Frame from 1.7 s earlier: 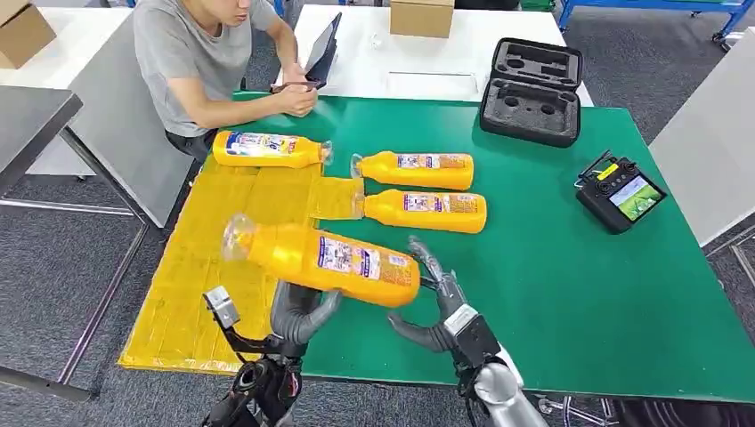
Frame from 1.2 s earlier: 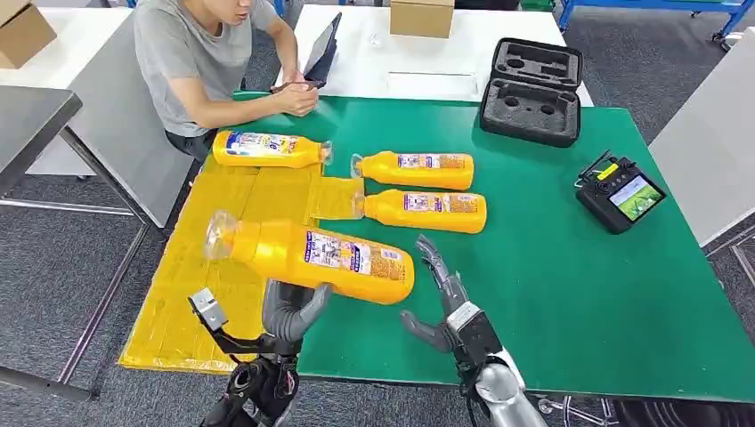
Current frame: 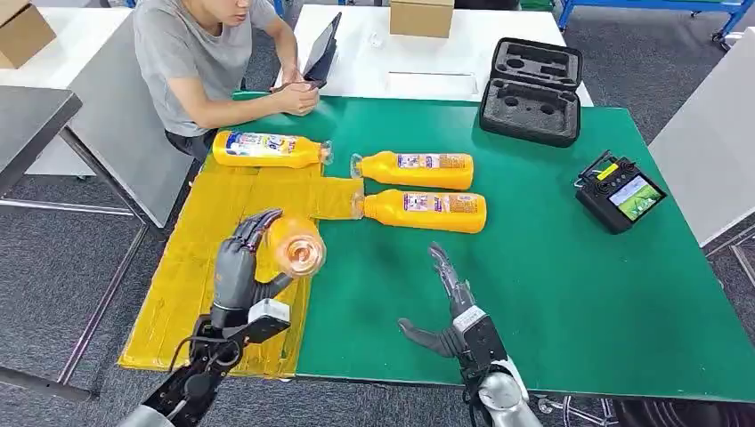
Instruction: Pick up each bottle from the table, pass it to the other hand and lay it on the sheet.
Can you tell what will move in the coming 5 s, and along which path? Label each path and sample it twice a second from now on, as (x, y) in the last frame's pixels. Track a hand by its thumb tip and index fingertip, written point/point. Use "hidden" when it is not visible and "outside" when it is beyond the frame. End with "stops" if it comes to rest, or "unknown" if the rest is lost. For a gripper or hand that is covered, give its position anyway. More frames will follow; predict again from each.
orange detergent bottle: (291, 244) (265, 239) (238, 234) (237, 239) (255, 250) (273, 254) (277, 253) stops
orange detergent bottle: (423, 210) (423, 210) (423, 210) (423, 210) (423, 210) (423, 210) (423, 210) (423, 210) (423, 210) (423, 210) (433, 236)
left robot hand: (294, 274)/(281, 211) (268, 265)/(259, 210) (242, 257)/(237, 209) (239, 260)/(241, 214) (256, 271)/(266, 229) (273, 276)/(288, 227) (277, 274)/(293, 221) (281, 272)/(298, 215) (296, 288)/(291, 218) (284, 289)/(250, 207) (289, 294)/(252, 213)
right robot hand: (400, 322)/(432, 245) (400, 323)/(432, 247) (401, 325)/(433, 249) (401, 325)/(434, 250) (400, 324)/(432, 249) (398, 324)/(431, 250) (398, 324)/(431, 250) (399, 324)/(432, 250) (410, 317)/(453, 243) (436, 295)/(497, 226) (465, 287)/(543, 232)
human hand on the left: (310, 86)/(317, 92) (310, 86)/(317, 92) (310, 85)/(317, 91) (311, 89)/(318, 94) (316, 97)/(323, 103) (316, 91)/(323, 98) (316, 92)/(323, 99) (316, 94)/(323, 100) (315, 93)/(322, 100) (332, 122)/(343, 134) (378, 201)/(382, 220)

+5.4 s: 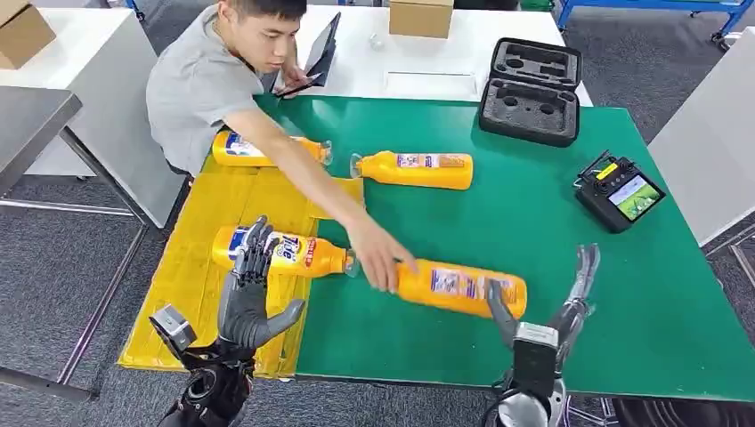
orange detergent bottle: (282, 252) (267, 242) (251, 188) stops
orange detergent bottle: (452, 288) (440, 302) (433, 310) (433, 310) (432, 304) (440, 295) (445, 293) stops
orange detergent bottle: (415, 170) (415, 170) (415, 170) (415, 170) (432, 209) (432, 233) stops
left robot hand: (302, 303)/(267, 219) (312, 302)/(278, 215) (319, 303)/(288, 211) (320, 302)/(289, 211) (322, 298)/(291, 209) (323, 298)/(291, 211) (326, 302)/(295, 214) (329, 302)/(299, 214) (335, 299)/(307, 211) stops
right robot hand: (491, 283)/(586, 245) (464, 307)/(519, 251) (447, 327)/(472, 259) (442, 335)/(454, 267) (438, 327)/(442, 262) (447, 313)/(446, 254) (451, 309)/(448, 251) (451, 313)/(442, 256) (441, 328)/(420, 273) (448, 332)/(426, 276) (457, 316)/(445, 259)
human hand on the left: (415, 267)/(394, 290) (324, 240)/(305, 269) (270, 191)/(256, 206) (340, 140)/(332, 159) (407, 196)/(387, 221) (408, 212)/(395, 230) (386, 107)/(385, 123) (301, 35)/(310, 35) (304, 76)/(310, 87) (308, 102)/(315, 110) (317, 107)/(324, 114)

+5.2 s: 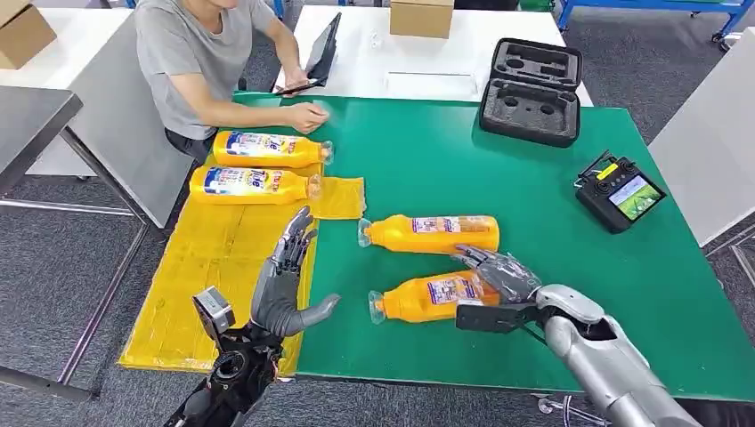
orange detergent bottle: (449, 295) (449, 292) (450, 288) (454, 290) (441, 295) (424, 285) (410, 273) (405, 265) (382, 251) (366, 250) (354, 248)
left robot hand: (337, 297)/(309, 208) (338, 297)/(310, 208) (341, 298)/(312, 209) (346, 300)/(317, 210) (347, 299)/(320, 209) (335, 291)/(301, 203) (323, 286)/(282, 199) (327, 298)/(292, 204) (341, 311)/(315, 216) (350, 315)/(319, 224) (355, 314)/(319, 226)
right robot hand: (461, 309)/(453, 252) (464, 303)/(454, 248) (472, 303)/(459, 256) (480, 310)/(467, 263) (476, 319)/(457, 271) (451, 318)/(444, 265) (427, 318)/(433, 257) (414, 321)/(432, 256) (389, 312)/(413, 246) (375, 309)/(395, 244) (364, 305)/(383, 243)
human hand on the left: (321, 109)/(328, 116) (321, 109)/(329, 116) (321, 109)/(329, 116) (322, 109)/(329, 116) (321, 108)/(328, 115) (321, 107)/(329, 114) (322, 105)/(329, 112) (321, 95)/(328, 104) (319, 80)/(327, 89) (314, 79)/(325, 89) (310, 77)/(323, 87)

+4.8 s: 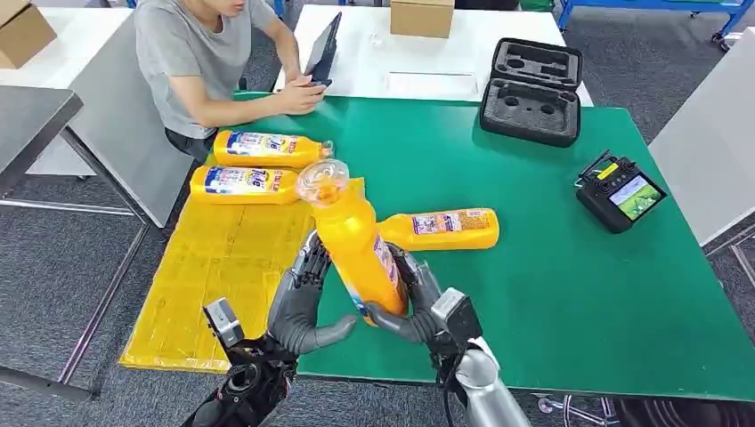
orange detergent bottle: (356, 249) (352, 247) (333, 252) (337, 254) (340, 254) (341, 256) (339, 254) (336, 251) (302, 238) (281, 232) (269, 240)
left robot hand: (355, 317)/(321, 229) (355, 308)/(317, 222) (359, 298)/(309, 242) (359, 302)/(310, 243) (358, 302)/(311, 243) (356, 300)/(313, 242) (354, 296)/(310, 238) (350, 293)/(308, 236) (309, 277)/(281, 221) (285, 268)/(263, 213) (267, 269)/(262, 217)
right robot hand: (367, 307)/(385, 243) (359, 303)/(380, 242) (349, 316)/(365, 250) (353, 316)/(368, 249) (353, 317)/(370, 250) (352, 320)/(370, 254) (346, 342)/(369, 259) (346, 344)/(366, 259) (350, 349)/(364, 267) stops

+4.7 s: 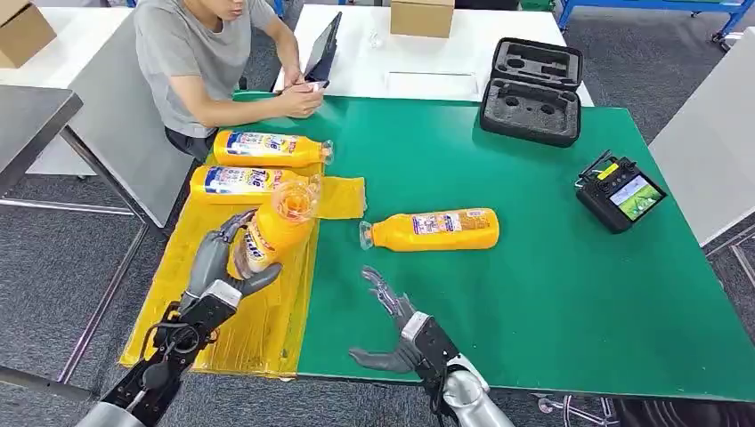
orange detergent bottle: (275, 232) (264, 245) (268, 261) (265, 268) (264, 267) (263, 265) (263, 265) (263, 265) (261, 263) (258, 258) (251, 247)
orange detergent bottle: (432, 230) (432, 230) (432, 230) (432, 230) (432, 230) (432, 230) (432, 230) (432, 230) (432, 230) (432, 230) (425, 259)
left robot hand: (280, 267)/(258, 211) (258, 270)/(264, 221) (257, 282)/(277, 239) (256, 289)/(282, 248) (263, 294)/(289, 248) (269, 298)/(296, 248) (280, 293)/(281, 224) (291, 287)/(265, 199) (298, 311)/(269, 221) (303, 324)/(272, 235) (303, 320)/(269, 230)
right robot hand: (350, 352)/(363, 270) (350, 352)/(362, 270) (349, 352)/(360, 269) (347, 352)/(359, 270) (345, 358)/(356, 276) (343, 364)/(354, 282) (352, 356)/(367, 274) (360, 347)/(381, 267) (418, 314)/(479, 246) (479, 294)/(574, 239) (503, 302)/(605, 252)
human hand on the left: (313, 86)/(323, 93) (317, 87)/(329, 91) (315, 87)/(326, 92) (316, 87)/(327, 91) (314, 86)/(324, 90) (311, 84)/(321, 90) (311, 82)/(320, 90) (311, 80)/(320, 91) (282, 136)/(289, 154) (239, 234)/(237, 259) (290, 256)/(284, 282)
human hand on the right: (297, 81)/(310, 83) (298, 81)/(311, 83) (297, 81)/(310, 83) (297, 81)/(310, 83) (295, 81)/(307, 82) (293, 81)/(304, 81) (291, 78)/(305, 78) (290, 75)/(306, 74) (296, 73)/(300, 81) (297, 70)/(283, 93) (298, 71)/(282, 94)

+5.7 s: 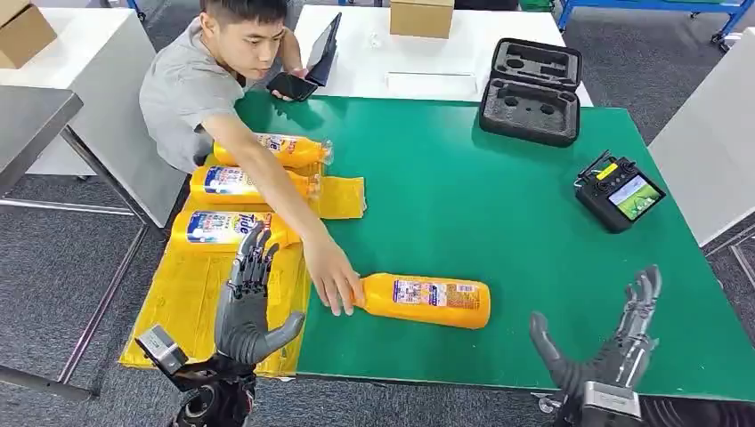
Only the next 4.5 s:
orange detergent bottle: (416, 300) (416, 301) (416, 300) (416, 300) (416, 300) (416, 300) (416, 300) (416, 300) (418, 290) (420, 283)
black smartphone: (291, 86) (285, 84) (267, 52) (328, 12) (337, 20) stops
left robot hand: (302, 315)/(263, 223) (299, 307)/(259, 218) (294, 297)/(251, 213) (298, 291)/(258, 210) (301, 289)/(261, 209) (303, 291)/(263, 210) (306, 293)/(266, 212) (308, 295)/(269, 213) stops
right robot hand: (536, 314)/(648, 270) (515, 320)/(609, 268) (465, 339)/(507, 272) (471, 335)/(491, 271) (465, 326)/(480, 262) (458, 326)/(466, 261) (457, 328)/(464, 262) (455, 330)/(461, 264) (459, 326)/(460, 267) (461, 323)/(460, 269)
human hand on the left: (360, 287)/(350, 313) (314, 157)/(316, 171) (296, 106)/(302, 116) (294, 106)/(300, 116) (270, 59)/(277, 70) (267, 71)/(276, 77) stops
human hand on the right: (300, 73)/(281, 96) (290, 73)/(274, 91) (261, 51)/(248, 60) (334, 12)/(339, 4) (236, 41)/(226, 54) (252, 66)/(247, 78) stops

